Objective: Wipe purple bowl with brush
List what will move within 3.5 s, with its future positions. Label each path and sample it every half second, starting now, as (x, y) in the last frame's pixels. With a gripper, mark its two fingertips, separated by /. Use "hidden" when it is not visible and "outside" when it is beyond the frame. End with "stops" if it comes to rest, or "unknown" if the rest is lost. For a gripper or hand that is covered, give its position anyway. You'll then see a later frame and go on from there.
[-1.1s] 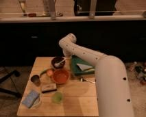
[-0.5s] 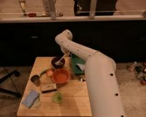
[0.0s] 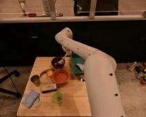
white dish brush: (63, 58) (60, 61) (57, 63) (57, 62) (59, 61) (57, 62) (55, 63) (55, 63)
dark purple bowl: (58, 63) (56, 64) (53, 65) (52, 66) (52, 66) (52, 66) (51, 66) (50, 67)
peach: (50, 73) (50, 73) (48, 75) (47, 76) stops
long green pepper: (45, 71) (44, 72) (42, 73) (41, 73) (40, 73) (41, 73) (40, 73) (38, 74)
robot's right gripper: (68, 54)/(68, 53) (65, 57)/(65, 57) (61, 59)/(60, 58) (63, 56)/(63, 56) (65, 56)/(64, 55) (63, 58)/(62, 57) (59, 59)/(58, 59) (60, 57)/(60, 57)

